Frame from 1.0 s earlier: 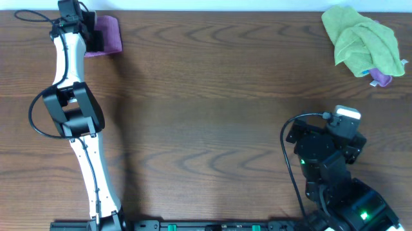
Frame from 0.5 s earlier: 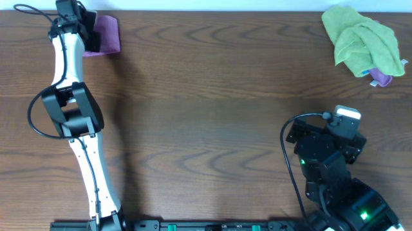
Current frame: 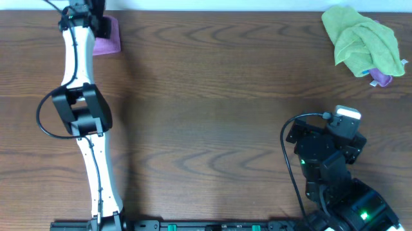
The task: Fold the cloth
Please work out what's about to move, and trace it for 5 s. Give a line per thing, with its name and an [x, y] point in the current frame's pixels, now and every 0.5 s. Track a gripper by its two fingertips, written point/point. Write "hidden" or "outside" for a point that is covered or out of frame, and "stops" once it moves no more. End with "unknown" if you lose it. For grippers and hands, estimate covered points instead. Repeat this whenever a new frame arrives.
robot's left gripper: [100, 25]/[100, 25] outside/[154, 2] outside [78, 18]/[112, 8] outside outside/[5, 36] outside/[9, 91] [22, 139]/[62, 116] [53, 149]/[82, 128] [73, 140]/[107, 129] [84, 139]/[118, 133]

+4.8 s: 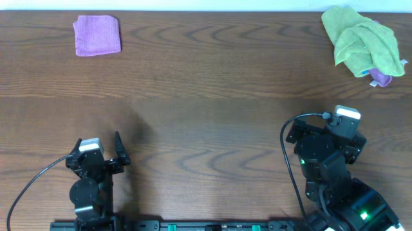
robot's right gripper: [303, 113]/[344, 124] [303, 113]/[344, 124] [303, 113]/[344, 124] [303, 113]/[344, 124] [316, 118]/[357, 132] [339, 133]/[373, 153] [318, 139]/[350, 153] [308, 142]/[339, 155] stops

